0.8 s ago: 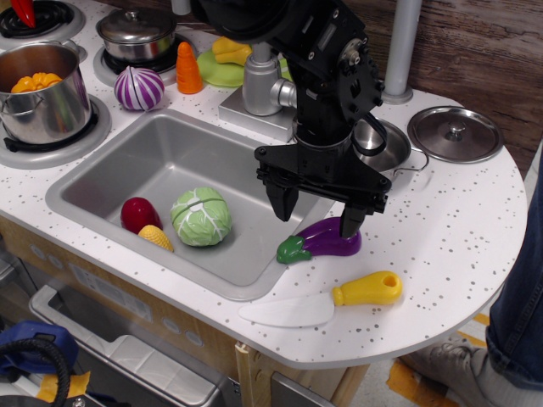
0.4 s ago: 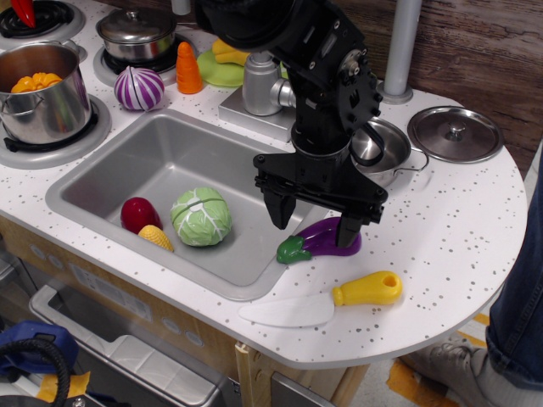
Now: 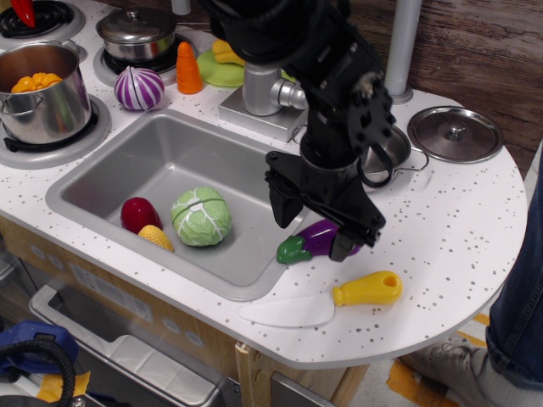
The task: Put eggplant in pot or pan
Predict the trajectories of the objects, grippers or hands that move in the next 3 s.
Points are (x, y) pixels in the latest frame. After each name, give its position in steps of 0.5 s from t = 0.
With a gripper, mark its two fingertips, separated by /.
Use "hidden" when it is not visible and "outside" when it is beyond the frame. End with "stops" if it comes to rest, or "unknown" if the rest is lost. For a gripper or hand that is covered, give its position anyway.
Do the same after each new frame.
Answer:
purple toy eggplant: (322, 241) (322, 241) (322, 241) (315, 232) (308, 222) (311, 187) (316, 156)
black robot gripper: (283, 227)/(336, 260) (282, 227)/(323, 266) (279, 234)/(316, 273) (279, 228)/(311, 260) (278, 221)/(306, 248) (283, 187)/(306, 211) (287, 155)/(309, 180)

